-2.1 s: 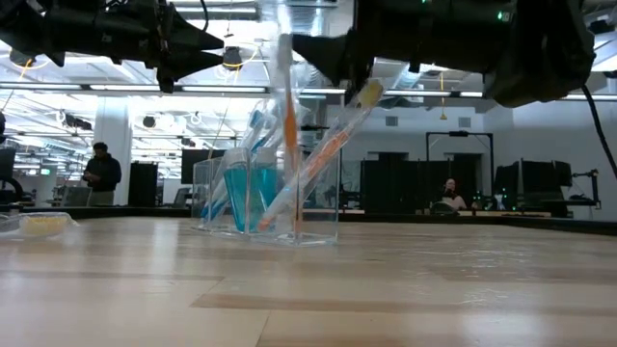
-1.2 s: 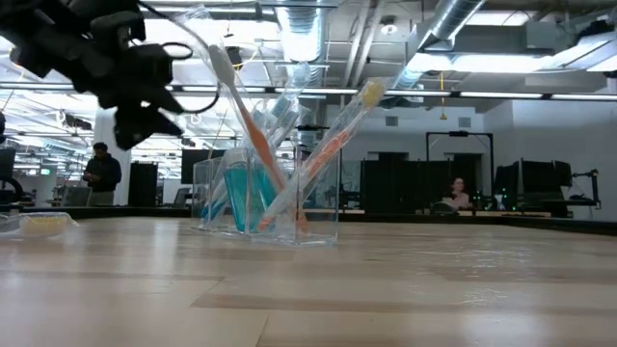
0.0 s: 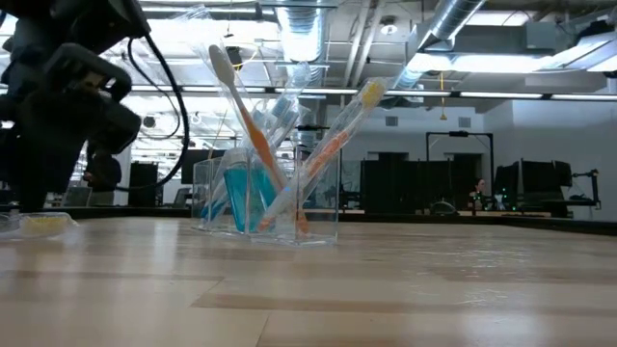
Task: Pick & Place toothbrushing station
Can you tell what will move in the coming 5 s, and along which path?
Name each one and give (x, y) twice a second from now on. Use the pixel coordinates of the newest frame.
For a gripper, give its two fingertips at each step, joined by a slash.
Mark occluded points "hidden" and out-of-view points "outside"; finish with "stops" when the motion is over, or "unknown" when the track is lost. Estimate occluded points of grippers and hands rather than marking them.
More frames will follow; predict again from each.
wrapped orange toothbrush: (29, 226) (29, 227) (49, 195) (79, 146) hidden hidden hidden hidden hidden hidden hidden
robot's left gripper: (31, 210)/(53, 192) (33, 238)/(53, 226) (98, 204)/(100, 202) (187, 86)/(187, 85) outside outside outside outside outside outside outside

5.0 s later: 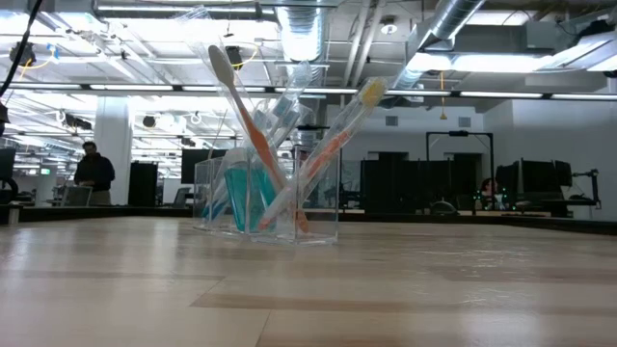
wrapped orange toothbrush: hidden hidden hidden hidden hidden hidden hidden (353, 50) (330, 67) (313, 83) (315, 91)
robot's left gripper: outside outside outside outside outside (275, 37)/(274, 30) (276, 45)/(274, 38) (277, 44)/(276, 37) stops
robot's right gripper: outside outside outside outside outside outside outside (357, 47)/(357, 48) (329, 69)/(329, 70) (305, 69)/(306, 70) (299, 64)/(300, 65)

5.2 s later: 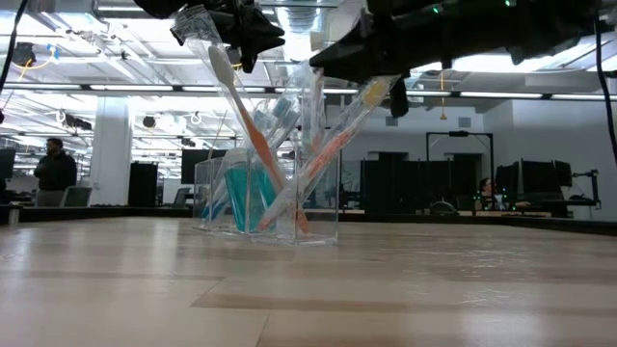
wrapped orange toothbrush: (255, 133) (266, 131) (268, 131) (276, 131) (284, 131) stops
wrapped orange toothbrush: (316, 94) (322, 104) (317, 102) (327, 114) (335, 125) (323, 149) (317, 157) stops
clear plastic organizer: (266, 199) (272, 199) (273, 199) (276, 199) stops
robot's left gripper: (285, 40)/(285, 33) (289, 43)/(288, 36) (289, 44)/(288, 38) (287, 69)/(286, 63) (290, 62)/(290, 55) (290, 61)/(290, 55) (288, 31)/(287, 24) outside outside outside (165, 42)/(166, 35)
robot's right gripper: (309, 71)/(309, 72) (311, 79)/(311, 80) (305, 71)/(305, 71) (309, 91)/(309, 92) (317, 99)/(317, 100) (314, 91)/(318, 115) outside/(329, 39) outside/(377, 9) outside outside (520, 15)/(516, 42)

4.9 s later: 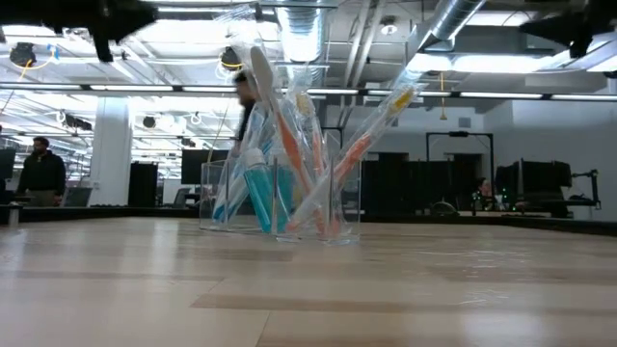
robot's left gripper: (161, 21)/(162, 13) (172, 92)/(174, 86) (172, 109)/(175, 104) (173, 110)/(176, 105) (176, 116)/(178, 111) (179, 127)/(181, 122) (174, 71)/(171, 63) (156, 29)/(149, 19) outside stops
robot's right gripper: (528, 0)/(523, 29) (495, 54)/(498, 78) (484, 116)/(492, 135) (485, 110)/(486, 134) (509, 108)/(495, 139) (512, 108)/(496, 138) (512, 108)/(496, 137) (508, 77)/(490, 111) (504, 63)/(484, 99) stops

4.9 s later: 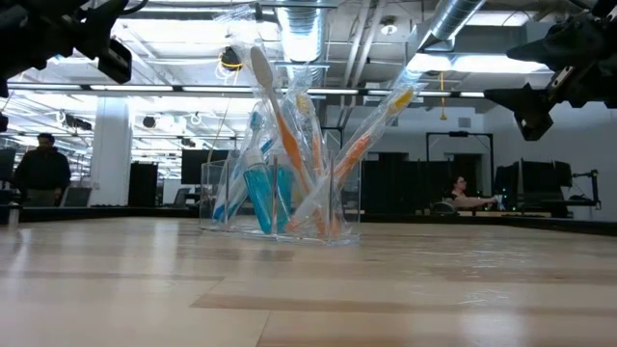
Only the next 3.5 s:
robot's left gripper: outside (137, 20)/(125, 7) (145, 44)/(133, 32) (148, 58)/(136, 46) (148, 56)/(137, 44) stops

